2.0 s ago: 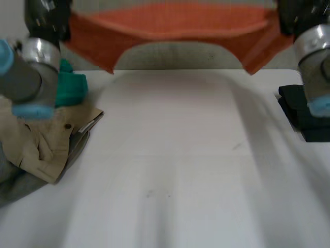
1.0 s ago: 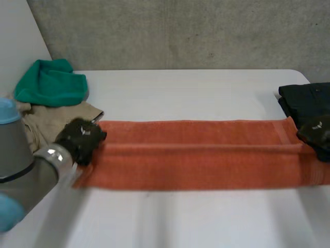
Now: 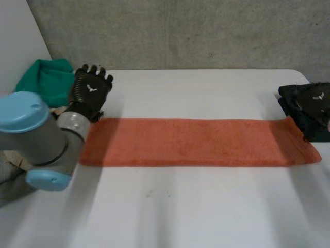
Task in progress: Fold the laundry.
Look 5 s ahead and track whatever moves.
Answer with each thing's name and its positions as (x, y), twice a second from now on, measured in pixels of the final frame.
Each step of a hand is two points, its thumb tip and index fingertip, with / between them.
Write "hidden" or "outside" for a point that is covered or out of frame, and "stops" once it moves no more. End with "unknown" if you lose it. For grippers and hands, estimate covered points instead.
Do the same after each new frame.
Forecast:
orange towel: (199, 143) (194, 143) (227, 151) (191, 140) (183, 150) (192, 151) (199, 152) (196, 152) (185, 150) (180, 153) (183, 157)
left robot hand: (101, 114)/(111, 77) (94, 137)/(110, 93) (87, 128)/(101, 79) (92, 124)/(104, 73) (116, 127)/(129, 76) (111, 129)/(122, 78) (111, 132)/(121, 81) (127, 138)/(140, 87) (127, 134)/(138, 81) (151, 126)/(160, 73) (160, 175)/(162, 133)
right robot hand: (306, 138)/(287, 96) (304, 157)/(294, 136) outside (178, 132)/(157, 110) (191, 156)/(166, 114) (181, 156)/(158, 114) (190, 160)/(169, 119) (242, 169)/(225, 141) (185, 155)/(169, 132) (207, 145)/(188, 99) (202, 168)/(187, 133)

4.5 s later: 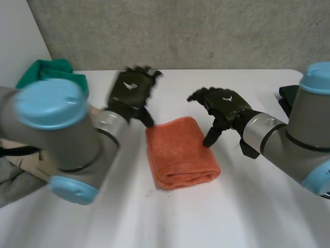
orange towel: (180, 153) (183, 157) (177, 154) (174, 152) (173, 142) (211, 124) (276, 101) (315, 89) (315, 91) (316, 93) (316, 95)
left robot hand: (151, 126)/(160, 73) (160, 175)/(162, 133) (169, 118)/(200, 63) (173, 139)/(210, 88) (172, 144)/(211, 94) (170, 139)/(209, 88) (169, 136)/(207, 83) (151, 134)/(185, 84) (105, 136)/(133, 92) (60, 137)/(81, 100) (40, 122)/(56, 95)
right robot hand: (207, 145)/(188, 99) (202, 168)/(187, 133) (205, 186)/(183, 138) (197, 178)/(180, 134) (195, 162)/(180, 127) outside outside outside outside outside (227, 171)/(201, 127)

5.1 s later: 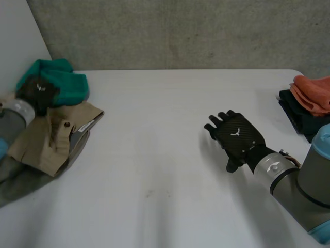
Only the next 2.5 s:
khaki shorts: (43, 131) (40, 134) (40, 134) (78, 134) (117, 135) (155, 135)
green cloth: (51, 84) (51, 84) (51, 84) (56, 84) (62, 85) (67, 85)
left robot hand: (43, 114)/(58, 90) (124, 95)/(142, 48) (32, 167)/(63, 132) (64, 156)/(90, 116) (96, 145)/(118, 99) (127, 134)/(145, 82)
right robot hand: (230, 171)/(206, 126) (253, 152)/(236, 105) (251, 155)/(234, 109) (251, 159)/(233, 113) (250, 163)/(232, 117) (250, 167)/(230, 122)

